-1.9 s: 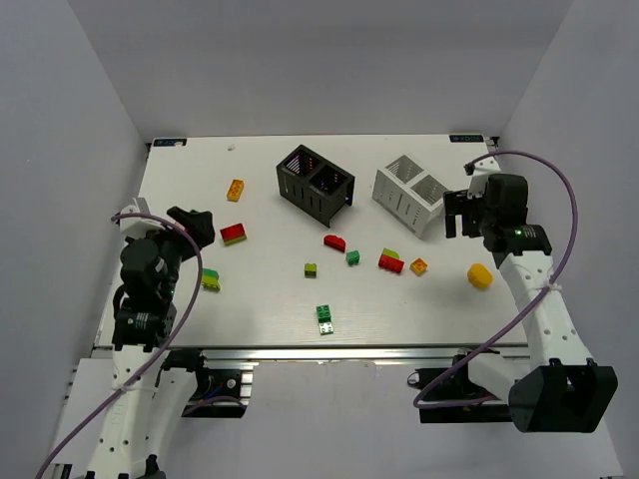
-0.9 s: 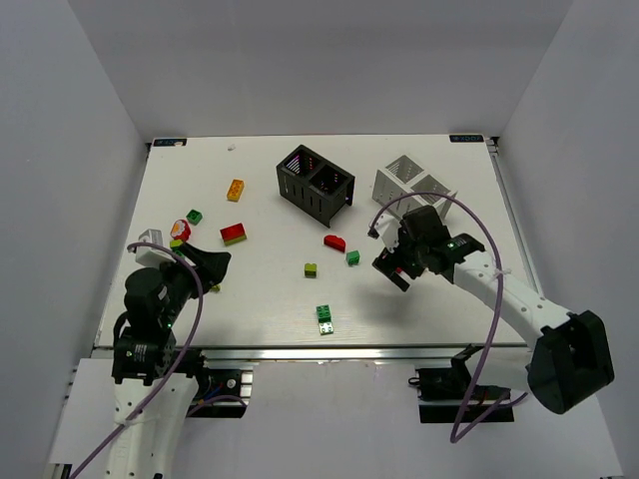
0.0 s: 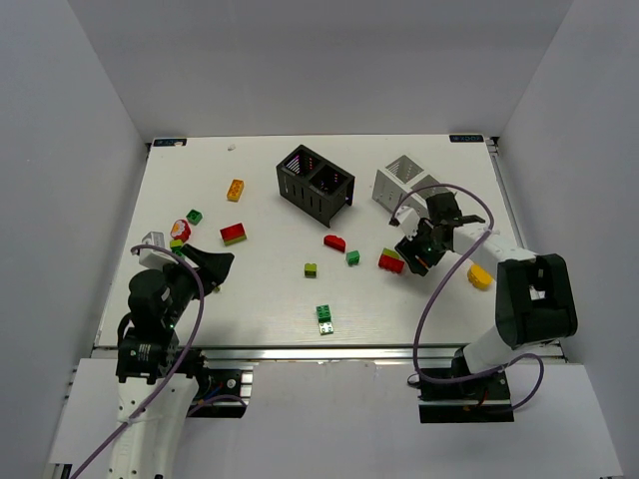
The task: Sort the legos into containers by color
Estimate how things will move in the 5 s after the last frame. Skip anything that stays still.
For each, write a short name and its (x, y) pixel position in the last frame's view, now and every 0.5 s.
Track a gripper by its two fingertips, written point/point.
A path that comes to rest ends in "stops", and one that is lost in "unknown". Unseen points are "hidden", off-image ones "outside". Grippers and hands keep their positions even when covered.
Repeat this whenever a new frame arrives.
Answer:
small square orange brick: (418, 266) hidden hidden hidden (433, 188) hidden hidden hidden hidden hidden hidden
robot's left gripper: (213, 265)/(231, 254) (213, 266)/(231, 254) (221, 267)/(237, 255) (229, 268)/(243, 256) (230, 270)/(244, 258) (231, 271)/(245, 258) (214, 255)/(216, 252) (200, 230)/(222, 219) (215, 193)/(242, 189) (225, 188)/(247, 189) (228, 191)/(243, 192)
robot's right gripper: (412, 270)/(425, 255) (414, 266)/(421, 258) (409, 248)/(414, 239) (418, 171)/(427, 165) (430, 178)/(440, 174) (426, 183)/(443, 176) (419, 193)/(423, 186) (408, 241)/(417, 220) (408, 238)/(419, 216) stops

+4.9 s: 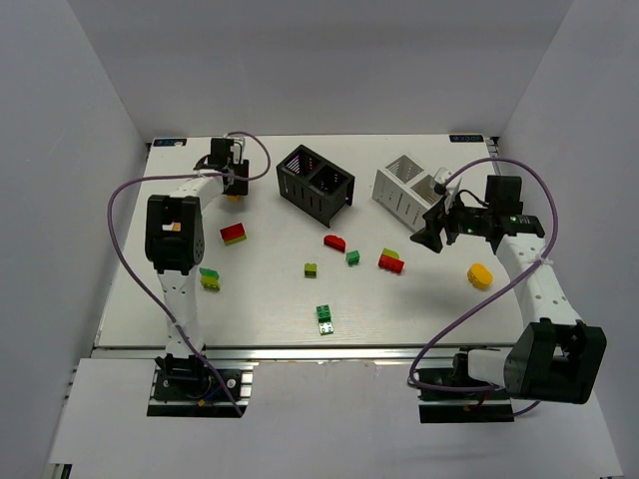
long orange brick: (235, 190) (237, 197) (287, 233) (334, 263) (341, 260) (349, 256) (367, 227) (385, 198) (420, 175) (426, 185) (425, 197)
robot's left gripper: (228, 190)/(244, 191) (234, 199)/(244, 199) (287, 221)/(295, 224) (336, 265)/(344, 270) (345, 263)/(354, 268) (345, 262)/(354, 267) (350, 261)/(359, 266) (350, 262)/(362, 268) (315, 246)/(343, 250) (289, 261)/(318, 257) (277, 268)/(306, 262)
robot's right gripper: (410, 236)/(422, 217) (414, 227)/(420, 217) (376, 233)/(386, 225) (350, 235)/(365, 237) (351, 249)/(365, 253) (349, 252)/(362, 257) (348, 257)/(357, 260) (350, 258)/(355, 260) (390, 190)/(396, 186) (423, 169)/(430, 165) (428, 173)/(436, 170)

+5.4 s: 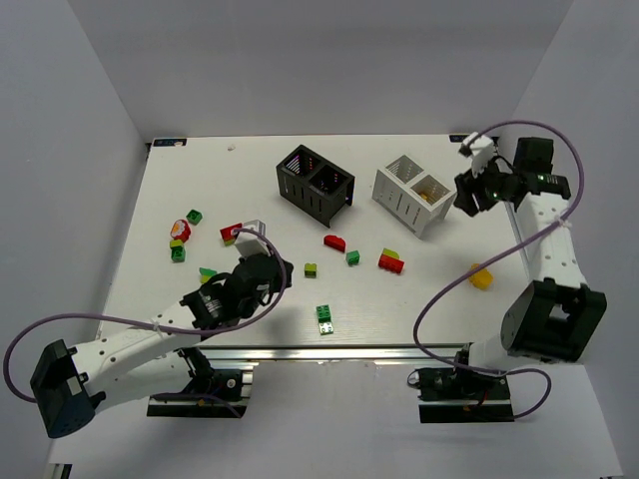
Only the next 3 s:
rounded yellow brick: (480, 276) (480, 276) (480, 276) (482, 275) (466, 243) (444, 196) (433, 170)
robot's left gripper: (287, 265)/(291, 264) (270, 266)/(295, 260) (275, 269)/(300, 264) (275, 270)/(299, 263) (275, 278)/(297, 269) stops
robot's right gripper: (453, 205)/(468, 193) (464, 280)/(483, 258) (470, 279)/(487, 261) (475, 277)/(484, 267) (458, 245)/(467, 234) (437, 187)/(447, 179) (428, 172)/(438, 165)

